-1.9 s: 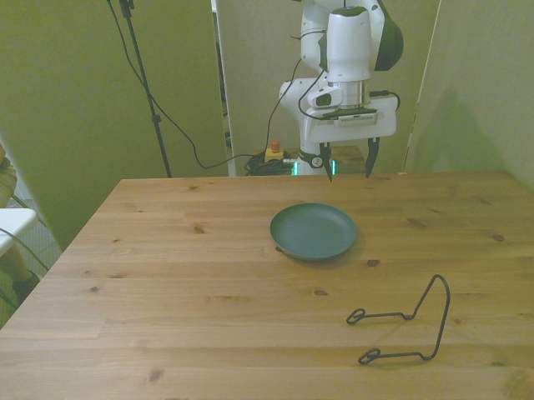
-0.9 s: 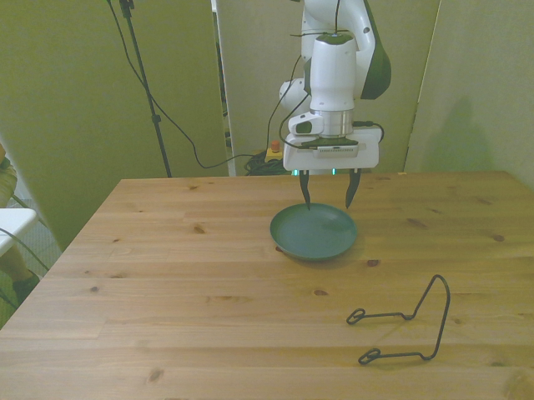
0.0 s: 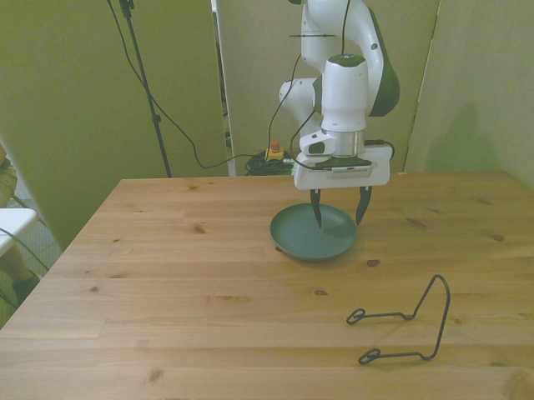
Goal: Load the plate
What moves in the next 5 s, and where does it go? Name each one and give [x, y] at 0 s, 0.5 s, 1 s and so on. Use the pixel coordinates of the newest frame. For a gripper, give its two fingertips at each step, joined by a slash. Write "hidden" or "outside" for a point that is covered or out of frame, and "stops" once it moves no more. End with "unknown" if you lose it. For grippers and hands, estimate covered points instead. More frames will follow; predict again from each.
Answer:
green plate: [314, 232] [314, 232] [314, 232] [309, 232] [304, 233] [300, 235] [301, 235] [307, 228] [329, 233] [350, 241] [369, 247]
robot gripper: [320, 227]/[357, 225] [322, 233]/[358, 233] [325, 233]/[356, 235] [329, 233]/[350, 234] [334, 234]/[344, 234] [338, 232]/[342, 232] [342, 219]/[344, 219] [347, 200]/[351, 200] [369, 194]/[373, 192] [385, 194]/[390, 191] [399, 193]/[403, 189]

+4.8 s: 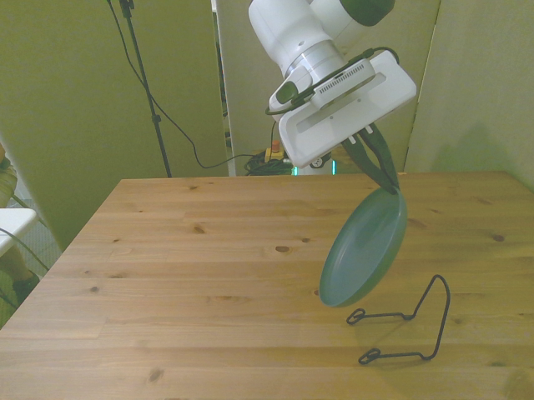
green plate: [363, 247] [377, 249] [392, 250] [393, 257] [390, 265] [396, 273] [408, 282] [415, 288] [418, 291] [422, 294] [422, 297]
robot gripper: [395, 194]/[400, 191] [403, 192]/[407, 187] [411, 189]/[414, 184] [410, 195]/[413, 190] [407, 203]/[410, 199] [412, 211]/[414, 207] [421, 218]/[423, 214] [427, 223]/[430, 220] [431, 227]/[433, 223] [434, 230]/[437, 226] [434, 233]/[437, 230]

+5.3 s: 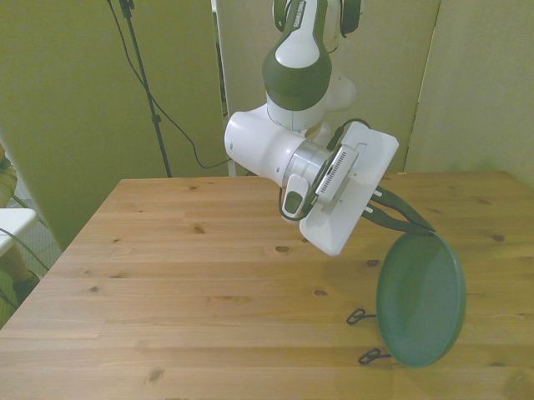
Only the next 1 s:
robot gripper: [433, 235]/[436, 232] [429, 237]/[431, 233] [421, 241]/[431, 230]

